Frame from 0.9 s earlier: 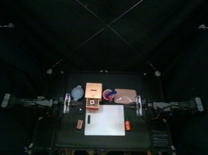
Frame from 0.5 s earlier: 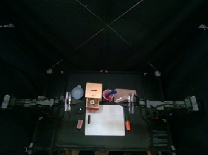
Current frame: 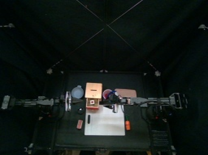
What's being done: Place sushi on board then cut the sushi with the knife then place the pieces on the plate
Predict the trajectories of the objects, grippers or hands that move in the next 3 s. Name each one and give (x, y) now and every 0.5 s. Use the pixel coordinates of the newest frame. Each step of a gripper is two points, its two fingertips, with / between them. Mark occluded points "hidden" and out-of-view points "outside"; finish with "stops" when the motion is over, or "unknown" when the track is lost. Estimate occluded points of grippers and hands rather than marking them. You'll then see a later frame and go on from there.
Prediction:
robot's right gripper: (106, 106)/(106, 99) (96, 108)/(96, 100) (92, 105)/(92, 97) (92, 104)/(92, 97) (92, 106)/(91, 99) (91, 105)/(91, 99) (92, 101)/(92, 95)

